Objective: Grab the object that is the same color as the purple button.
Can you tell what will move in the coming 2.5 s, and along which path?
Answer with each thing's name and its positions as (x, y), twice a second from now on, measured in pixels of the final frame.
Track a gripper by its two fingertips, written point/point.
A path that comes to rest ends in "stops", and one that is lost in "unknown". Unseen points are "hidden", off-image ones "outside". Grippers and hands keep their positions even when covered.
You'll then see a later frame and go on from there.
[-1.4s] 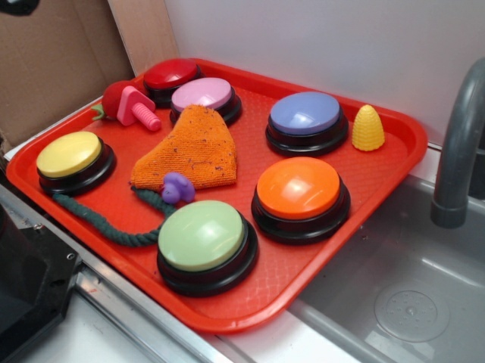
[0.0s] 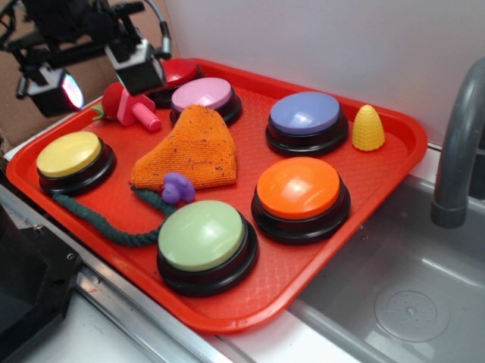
purple rubber duck: (178, 188) (178, 188) (178, 188) (178, 189) (176, 191) (149, 115)
robot's right gripper: (85, 112)/(150, 92) (127, 159)/(188, 142) (156, 190)/(215, 177) (173, 202)/(220, 194) (169, 200)/(209, 193) (143, 115)/(181, 111)

